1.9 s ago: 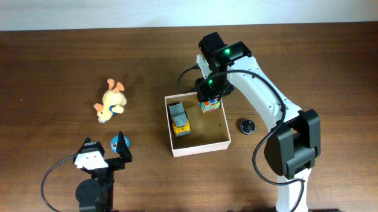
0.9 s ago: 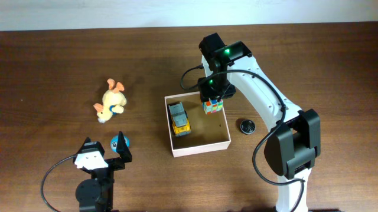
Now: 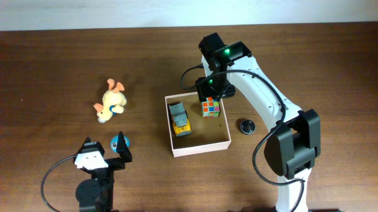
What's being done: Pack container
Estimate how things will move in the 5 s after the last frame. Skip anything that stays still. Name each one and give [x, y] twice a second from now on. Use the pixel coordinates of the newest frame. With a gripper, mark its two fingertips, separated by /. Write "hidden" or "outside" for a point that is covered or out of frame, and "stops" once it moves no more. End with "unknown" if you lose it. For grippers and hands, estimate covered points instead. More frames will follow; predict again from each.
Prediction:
robot's right gripper: [200, 100]/[217, 97] [195, 102]/[223, 94] [229, 98]/[260, 92] [234, 118]/[261, 112] [240, 122]/[266, 124] [237, 128]/[261, 128] [239, 127]/[259, 127] [245, 127]/[259, 127] [246, 127]/[259, 127] [246, 128]/[259, 128] [246, 124]/[261, 124]

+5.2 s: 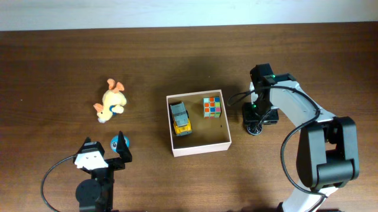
robot's right gripper: [246, 124]/[261, 123] [245, 125]/[261, 124] [246, 130]/[261, 130] [247, 129]/[259, 129] [248, 131]/[260, 130] [247, 117]/[259, 117] [227, 102]/[239, 99] [195, 105]/[207, 99] [190, 103]/[200, 97] [190, 104]/[201, 98] [192, 110]/[203, 104]

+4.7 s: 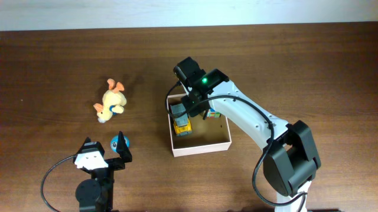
robot's left gripper: [91, 138]/[120, 132] [91, 138]/[120, 132] [91, 138]/[120, 132] [90, 138]/[120, 132] [90, 138]/[120, 132] [90, 138]/[120, 132] [91, 138]/[120, 132] [90, 138]/[120, 132] [97, 137]/[127, 134] [83, 124]/[116, 119] [106, 109]/[134, 106]
robot's right gripper: [192, 108]/[202, 102] [192, 110]/[202, 103] [190, 111]/[202, 104] [190, 112]/[203, 104] [190, 102]/[206, 93] [238, 82]/[258, 78] [249, 101]/[271, 99] [241, 106]/[268, 105] [244, 101]/[270, 100] stops

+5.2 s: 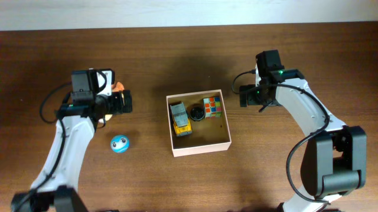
yellow plush duck: [111, 102] [111, 102] [111, 102] [110, 101] [110, 101] [119, 90] [145, 98] [173, 111] [202, 124] [209, 131] [209, 131]
robot's left gripper: [103, 99]/[131, 98] [101, 94]/[126, 100] [98, 95]/[119, 101] [102, 97]/[122, 102] [107, 99]/[117, 101] [117, 88]/[126, 91] [145, 91]/[152, 95] [190, 115]/[195, 122] [204, 121]/[208, 128] [210, 126]/[213, 132] [208, 120]/[216, 136]

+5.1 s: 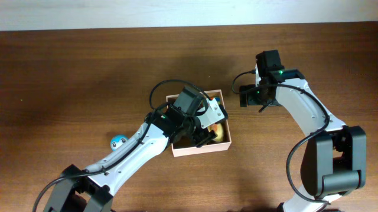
blue ball with face: [120, 144] [120, 144] [120, 144] hidden hidden hidden hidden hidden hidden [171, 104] [188, 134]
robot's left gripper: [208, 120]/[217, 136] [207, 114]/[216, 132] [148, 80]/[176, 96] [103, 121]/[134, 121] [114, 138]/[142, 136] [111, 143]/[139, 139] [116, 145]/[134, 142] [119, 143]/[133, 141] [130, 119]/[143, 116] [172, 100]/[183, 104] [185, 133]/[194, 142]

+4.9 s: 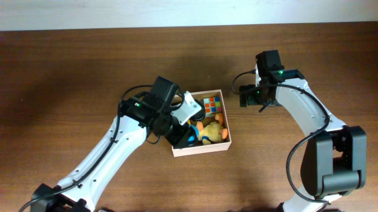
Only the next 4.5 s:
blue ball with face: [190, 134] [182, 134] hidden [182, 142] stops
robot's left gripper: [188, 131]/[197, 140] [178, 127]/[187, 138] [176, 124]/[189, 140] [174, 119]/[192, 140] [116, 88]/[146, 94] [95, 89]/[126, 91] [93, 87]/[125, 87] [95, 124]/[126, 120] [95, 135]/[126, 132] [97, 137]/[127, 134]

